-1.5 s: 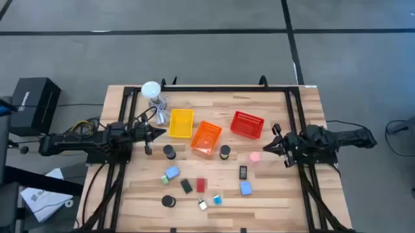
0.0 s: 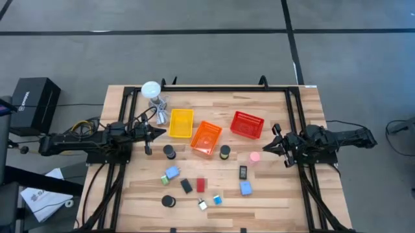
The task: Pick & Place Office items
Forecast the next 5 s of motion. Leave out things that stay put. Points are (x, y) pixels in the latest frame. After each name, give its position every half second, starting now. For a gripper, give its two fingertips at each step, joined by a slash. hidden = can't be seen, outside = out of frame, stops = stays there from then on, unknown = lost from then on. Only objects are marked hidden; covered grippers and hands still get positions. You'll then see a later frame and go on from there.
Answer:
robot's left gripper: (167, 131)/(167, 131) (167, 130)/(167, 130) (166, 129)/(166, 129) (163, 127)/(163, 129) (173, 130)/(172, 136) (179, 141)/(177, 150) (175, 145)/(174, 155) stops
robot's right gripper: (263, 149)/(263, 148) (264, 149)/(263, 148) (263, 138)/(263, 137) (269, 119)/(269, 118) (263, 116)/(264, 116) stops

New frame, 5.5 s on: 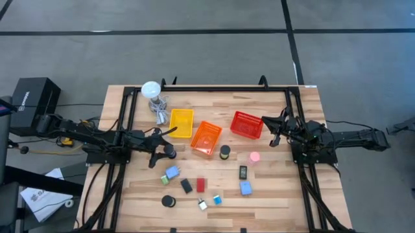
black-lidded jar with dark contents: (170, 151) (174, 145) (174, 123) (177, 116) stops
robot's left gripper: (173, 147)/(173, 155) (176, 138)/(177, 145) (173, 110)/(177, 117) (178, 108)/(183, 114) (176, 108)/(183, 114) (176, 108)/(182, 114) (178, 106)/(183, 113) (183, 127)/(183, 136) (185, 140)/(183, 149) (187, 146)/(188, 154) (176, 161)/(178, 168)
robot's right gripper: (262, 118)/(262, 117) (262, 118)/(262, 117) (262, 118)/(262, 117) (261, 118)/(262, 117) (261, 118)/(261, 118) (261, 119)/(261, 118) (260, 120)/(262, 116) (259, 126)/(260, 121) (256, 132)/(256, 126) (239, 139)/(239, 133) (221, 140)/(222, 134)

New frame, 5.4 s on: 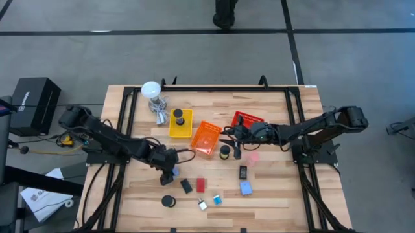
light blue charger: (172, 172) (172, 172) (173, 173) (184, 158) (195, 144) (204, 133) (208, 135) stops
robot's left gripper: (171, 164)/(174, 175) (171, 166)/(173, 177) (172, 167)/(174, 175) (186, 144)/(188, 152) (202, 126)/(204, 134) (204, 129)/(206, 138) (204, 127)/(206, 137) (193, 154)/(192, 165) (186, 179)/(184, 191) (179, 193)/(175, 207) (175, 193)/(172, 207)
robot's right gripper: (219, 140)/(219, 134) (218, 140)/(219, 134) (218, 140)/(219, 134) (220, 138)/(221, 132) (229, 137)/(229, 131) stops

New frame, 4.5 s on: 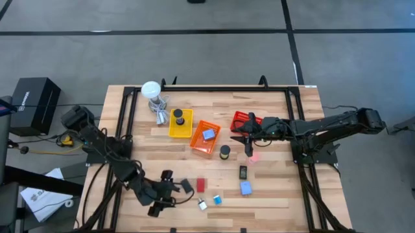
black-lidded jar: (169, 201) (169, 201) (168, 200) (168, 199) (173, 189) (180, 177) (185, 137) (185, 116) (185, 115) stops
robot's left gripper: (179, 193)/(175, 207) (175, 193)/(172, 207) (172, 193)/(169, 207) (172, 193)/(169, 206) (173, 193)/(170, 203) (185, 172)/(184, 181) (187, 127)/(189, 136) (188, 107)/(191, 115) stops

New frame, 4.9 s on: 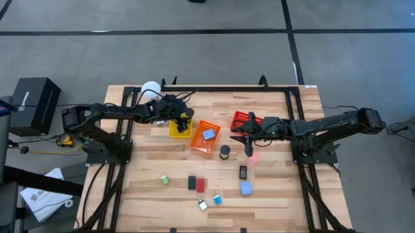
robot's left gripper: (188, 108)/(192, 117) (187, 104)/(191, 112) (185, 103)/(189, 110) (184, 104)/(187, 110) (183, 106)/(185, 111) (181, 103)/(184, 110) (184, 108)/(187, 116) (188, 115)/(190, 125) (189, 130)/(190, 140) (189, 140)/(189, 150) (190, 140)/(189, 149)
robot's right gripper: (230, 137)/(231, 131) (230, 137)/(231, 131) (230, 137)/(231, 131) (230, 137)/(231, 131) (230, 137)/(231, 131) (230, 137)/(231, 131) (230, 137)/(231, 131) (230, 137)/(231, 131) (227, 140)/(228, 135) (225, 142)/(226, 136) (228, 172)/(226, 165)

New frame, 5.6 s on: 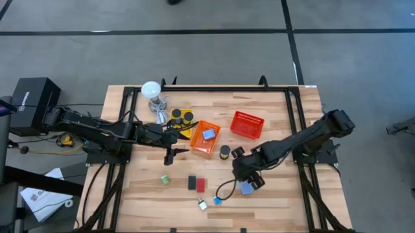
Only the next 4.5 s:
robot's right gripper: (242, 178)/(236, 170) (246, 173)/(239, 167) (246, 173)/(239, 167) (246, 173)/(238, 168) (241, 173)/(234, 168) (239, 171)/(237, 169) (243, 169)/(242, 167) (239, 159)/(238, 157) (248, 122)/(247, 120) (246, 119)/(246, 117)

